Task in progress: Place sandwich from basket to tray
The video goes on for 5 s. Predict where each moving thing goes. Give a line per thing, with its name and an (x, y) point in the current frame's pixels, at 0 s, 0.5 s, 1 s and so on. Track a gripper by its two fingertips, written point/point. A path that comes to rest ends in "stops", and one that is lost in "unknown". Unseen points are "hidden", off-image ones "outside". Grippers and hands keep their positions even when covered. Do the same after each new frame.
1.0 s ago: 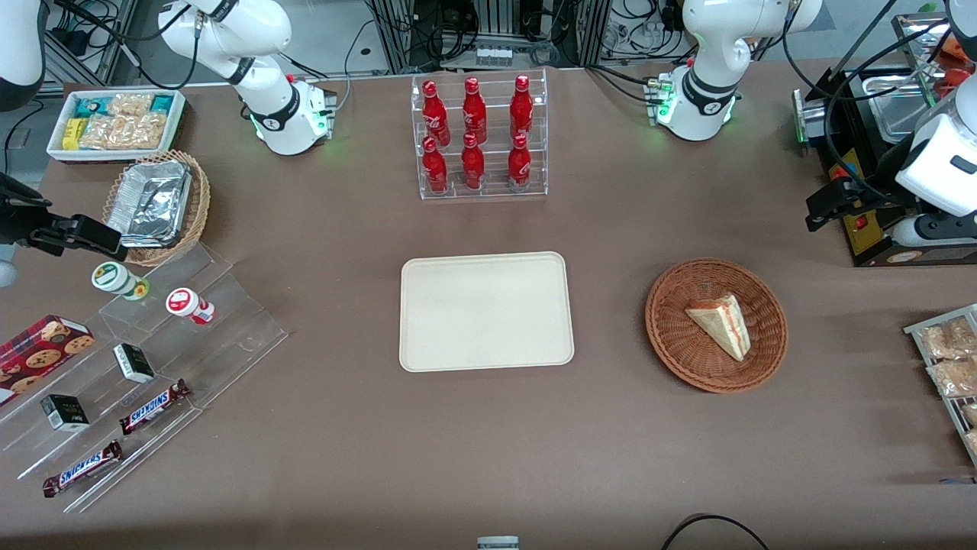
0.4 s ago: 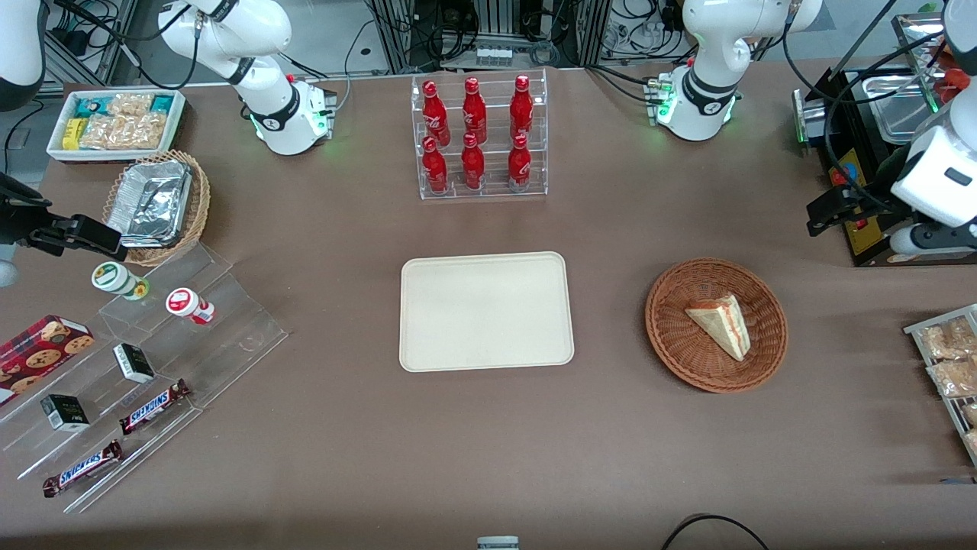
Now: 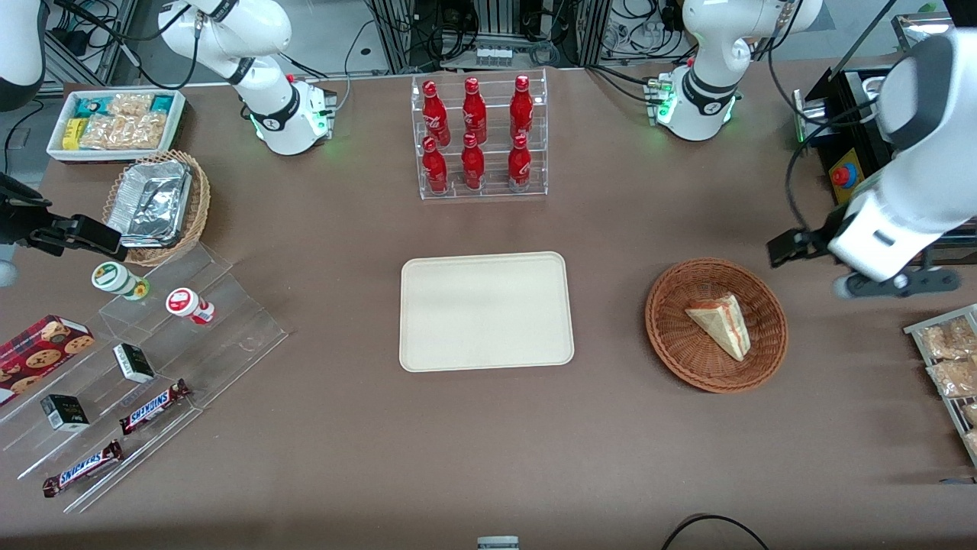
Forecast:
triangular sandwich: (722, 324) (722, 324) (722, 324) (722, 324) (722, 324) (722, 324) (731, 325) (675, 327) (598, 330) (522, 333) (497, 328)
gripper: (775, 262)/(833, 258) (740, 295)/(789, 283) (722, 307)/(761, 288) (716, 304)/(752, 284) (709, 314)/(743, 295) (709, 315)/(730, 303) (722, 314)/(732, 309) (694, 299)/(702, 297) (596, 305)/(604, 303) (512, 306)/(520, 306) (492, 304)/(499, 304)

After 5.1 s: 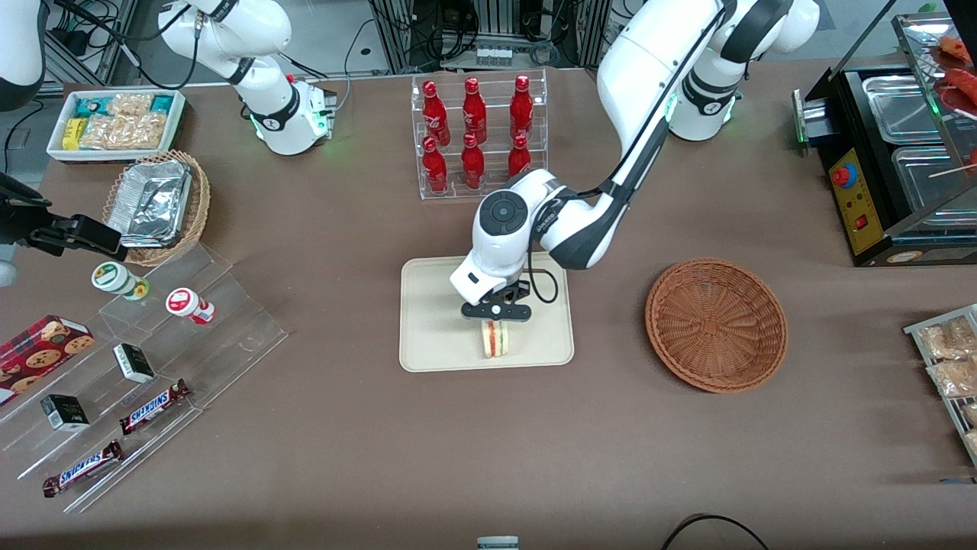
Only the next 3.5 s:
gripper: (491, 303)/(498, 304) (485, 296)/(492, 296) (477, 293)/(505, 295) (493, 293)/(539, 291) (590, 290)/(643, 284) (700, 265)/(760, 263) (775, 242)/(836, 241) (796, 233)/(857, 230)

